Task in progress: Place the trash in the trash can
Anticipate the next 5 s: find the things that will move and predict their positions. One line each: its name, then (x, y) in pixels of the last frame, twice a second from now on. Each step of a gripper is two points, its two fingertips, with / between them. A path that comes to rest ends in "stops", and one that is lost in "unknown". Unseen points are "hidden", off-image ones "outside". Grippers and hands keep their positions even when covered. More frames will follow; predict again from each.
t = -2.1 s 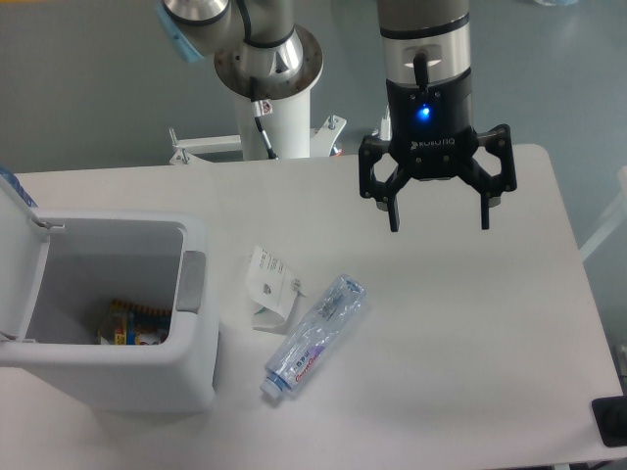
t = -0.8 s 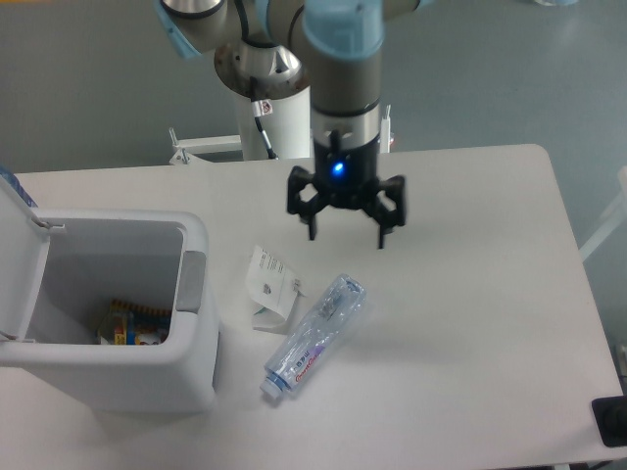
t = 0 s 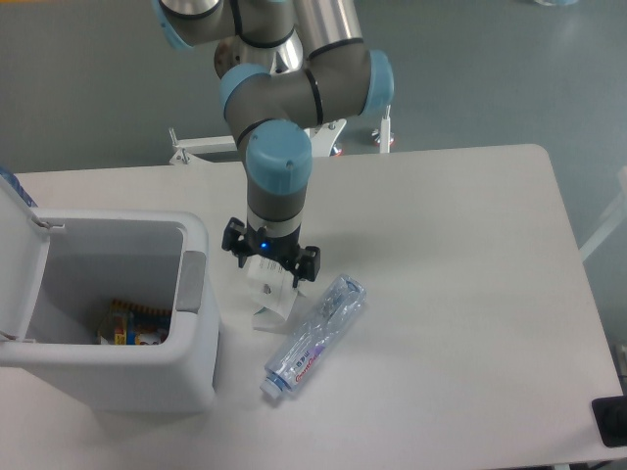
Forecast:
white plastic wrapper: (273, 288) (273, 288) (278, 288) (290, 287) (291, 278) (298, 263) (248, 261) (191, 260) (134, 260) (107, 275) (147, 330)
gripper: (293, 283)/(244, 264) (281, 295)/(230, 283) (283, 298)/(237, 288) (271, 292)/(266, 291) (270, 282)/(270, 282) (284, 244)/(284, 244) (308, 217)/(308, 217) (245, 198)/(245, 198) (135, 213)/(135, 213) (102, 232)/(102, 232) (146, 272)/(86, 244)

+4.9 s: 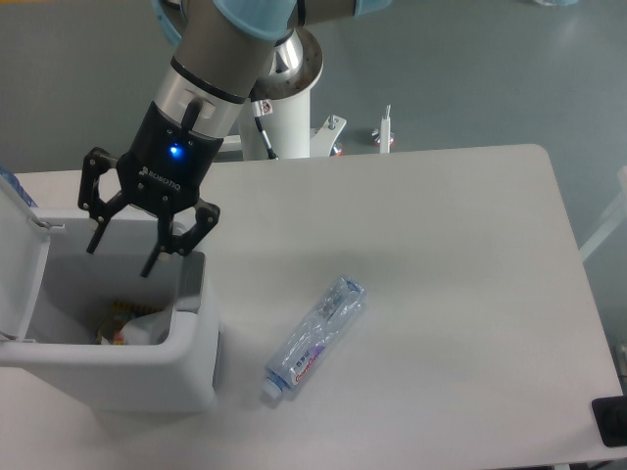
gripper: (137, 271)/(89, 248) (228, 268)/(149, 240) (340, 280)/(264, 273) (387, 333)/(317, 327) (383, 360)/(323, 342) (365, 359)/(313, 336) (342, 366)/(294, 341) (327, 357)/(281, 331) (326, 358)/(281, 331) (330, 357)/(285, 331) (330, 360)/(285, 333)

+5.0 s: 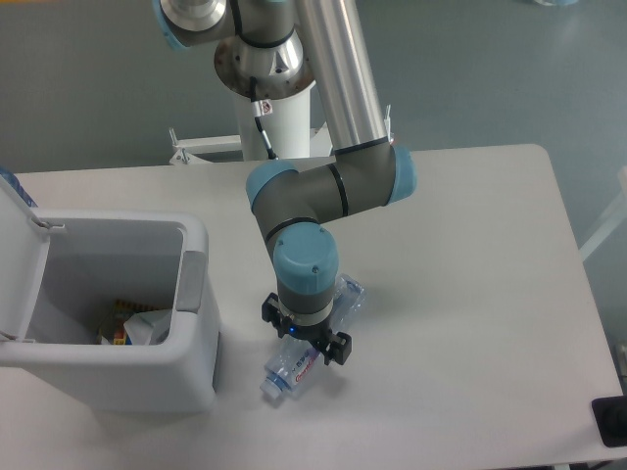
clear plastic bottle: (315, 336) (316, 337) (318, 338) (320, 340) (323, 342) (328, 365) (335, 394) (232, 318) (120, 298) (80, 304) (81, 311)
gripper: (330, 360)/(285, 333) (328, 358)/(292, 337) (325, 357)/(295, 339) (325, 357)/(296, 340) (327, 360)/(299, 344) (342, 388)/(306, 375) (370, 413)/(316, 410) (269, 337)/(208, 330) (146, 303)/(87, 288) (82, 317)/(30, 299) (104, 315)/(24, 287)

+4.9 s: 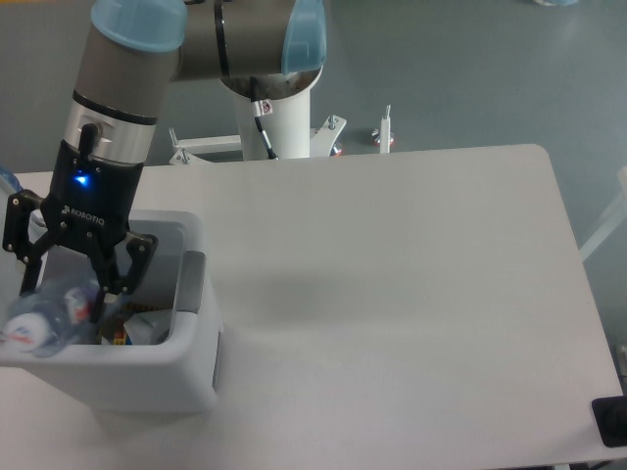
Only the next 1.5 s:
clear plastic bottle: (67, 310) (132, 313) stops
gripper: (95, 320)/(31, 298) (104, 309)/(22, 281) (215, 294)/(120, 280) (332, 265)/(236, 265)

